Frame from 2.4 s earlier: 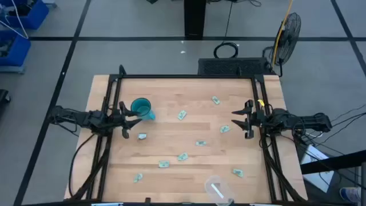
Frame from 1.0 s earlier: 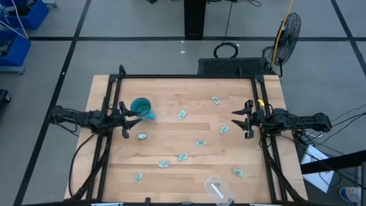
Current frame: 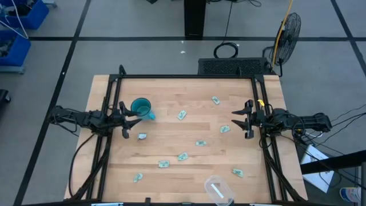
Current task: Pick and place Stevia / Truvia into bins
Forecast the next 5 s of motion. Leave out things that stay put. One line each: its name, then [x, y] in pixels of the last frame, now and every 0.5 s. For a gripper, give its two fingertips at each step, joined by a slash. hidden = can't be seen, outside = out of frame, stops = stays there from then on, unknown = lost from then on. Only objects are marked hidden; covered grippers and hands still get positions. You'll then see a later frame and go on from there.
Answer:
green sweetener packet: [142, 136] [142, 136] [142, 136] [142, 136] [142, 136] [142, 136] hidden hidden hidden hidden [181, 143]
robot's left gripper: [142, 114]/[142, 120] [142, 114]/[142, 120] [142, 114]/[142, 120] [139, 111]/[139, 118] [150, 104]/[152, 110] [157, 107]/[159, 113] [151, 127]/[152, 133] [141, 133]/[143, 138] [143, 133]/[146, 138] [150, 137]/[150, 137] [182, 141]/[182, 142]
robot's right gripper: [232, 120]/[232, 113] [232, 120]/[232, 113] [232, 120]/[232, 113] [233, 119]/[233, 112] [233, 119]/[233, 112] [233, 117]/[234, 110] [233, 117]/[234, 110] [233, 117]/[234, 110] [233, 117]/[234, 110] [234, 116]/[235, 109] [234, 109]/[237, 102]

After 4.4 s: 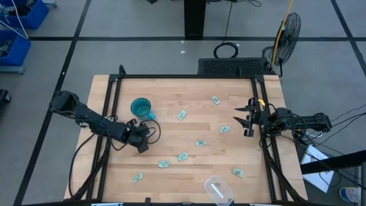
green sweetener packet: hidden [174, 137] [205, 166] [212, 175] [215, 180] stops
green sweetener packet: [216, 100] [216, 100] [216, 100] [216, 100] [216, 100] [216, 100] [216, 100] [216, 100] [216, 100] [216, 99] [211, 113]
robot's left gripper: [146, 135]/[146, 136] [175, 139]/[175, 139] [204, 167]/[204, 167] [216, 179]/[215, 180] [217, 177]/[215, 182] [202, 143]/[201, 149] [177, 100]/[178, 106] [161, 80]/[165, 87] [160, 82]/[163, 89] stops
robot's right gripper: [234, 116]/[235, 109] [234, 109]/[236, 102] [236, 108]/[238, 101] [236, 107]/[238, 101] [236, 107]/[238, 101] [228, 113]/[230, 107] [219, 110]/[222, 105] [213, 103]/[218, 99] [214, 103]/[220, 99] [220, 105]/[223, 104] [210, 106]/[210, 106]

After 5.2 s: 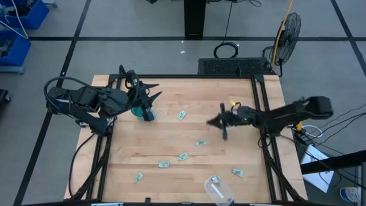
green sweetener packet: [207, 123] [214, 169] [215, 185] stops
green sweetener packet: [238, 172] [238, 172] hidden hidden hidden hidden hidden [226, 174] [216, 190] [215, 192] [214, 193]
robot's left gripper: [159, 84]/[162, 91] [158, 86]/[161, 92] [158, 85]/[161, 92] [159, 86]/[162, 92] [159, 87]/[162, 93] [159, 87]/[162, 93] [159, 87]/[162, 93] [159, 87]/[162, 93] [159, 87]/[162, 93] [158, 88]/[160, 95] [140, 129]/[141, 135]
robot's right gripper: [206, 123]/[206, 123] [216, 171]/[215, 170] [217, 187]/[216, 185] [220, 183]/[217, 178] [232, 171]/[231, 166] [235, 173]/[234, 169] [236, 171]/[236, 170] [225, 173]/[225, 173] [217, 189]/[217, 187] [213, 179]/[211, 175] [207, 132]/[207, 128]

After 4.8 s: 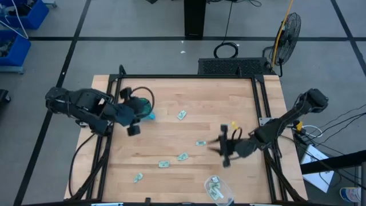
green sweetener packet: [138, 177] [138, 177] [138, 177] [138, 177] [139, 178] [143, 176] [171, 165] [201, 164] [216, 177] [216, 183] [216, 184]
robot's left gripper: [146, 109]/[147, 115] [136, 158]/[136, 164] [134, 170]/[135, 174] [134, 174]/[135, 178] [135, 178]/[136, 182] [138, 177]/[138, 178] [169, 160]/[169, 160] [207, 157]/[206, 158] [218, 178]/[217, 179] [219, 166]/[219, 167] [192, 105]/[192, 107]
robot's right gripper: [208, 146]/[208, 142] [205, 124]/[206, 120] [205, 117]/[206, 113] [204, 110]/[206, 106] [205, 107]/[206, 103] [201, 117]/[201, 113] [201, 120]/[201, 116] [212, 124]/[213, 121] [219, 120]/[219, 117] [218, 122]/[218, 119] [222, 128]/[224, 123]

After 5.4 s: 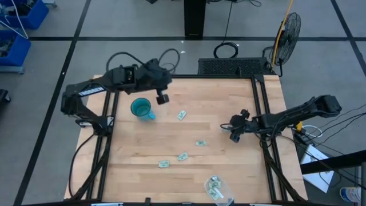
green sweetener packet: [225, 129] [224, 131] [222, 133] [221, 135] [221, 135] hidden hidden [222, 136] [222, 135] [222, 134] [222, 161]
robot's right gripper: [228, 127]/[230, 122] [224, 128]/[225, 124] [224, 131]/[226, 127] [225, 132]/[226, 129] [219, 132]/[220, 127] [216, 133]/[217, 128] [217, 138]/[218, 133] [219, 140]/[220, 134] [220, 138]/[220, 136] [219, 137]/[219, 137] [214, 148]/[214, 148]

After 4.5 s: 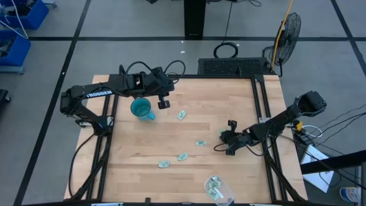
green sweetener packet: [222, 134] [222, 161] [221, 188] [221, 193] stops
robot's left gripper: [171, 86]/[172, 88] [171, 86]/[172, 88] [171, 86]/[172, 88] [171, 86]/[172, 88] [172, 87]/[172, 88] [171, 88]/[171, 89] [167, 92]/[168, 93] [166, 95]/[166, 97] stops
robot's right gripper: [219, 137]/[219, 137] [214, 148]/[214, 148] [222, 189]/[222, 189] [222, 195]/[222, 195] [222, 192]/[221, 190] [212, 162]/[212, 159] [202, 144]/[202, 137] [199, 145]/[200, 138] [203, 145]/[204, 139] [204, 145]/[205, 139] [201, 144]/[201, 143]

